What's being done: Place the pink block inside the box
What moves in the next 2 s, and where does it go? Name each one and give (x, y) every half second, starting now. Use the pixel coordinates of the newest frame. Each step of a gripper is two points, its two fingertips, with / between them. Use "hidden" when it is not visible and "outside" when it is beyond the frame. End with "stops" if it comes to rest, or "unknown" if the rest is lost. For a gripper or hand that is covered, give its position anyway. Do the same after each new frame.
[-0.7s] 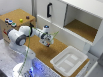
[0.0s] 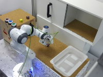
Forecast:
pink block: (48, 44) (48, 44) (52, 46) (58, 50) (60, 54)
gripper: (49, 44)/(46, 42) (48, 43)/(47, 42) (53, 44)/(51, 43) (57, 48)/(56, 47) (59, 53)/(58, 52)

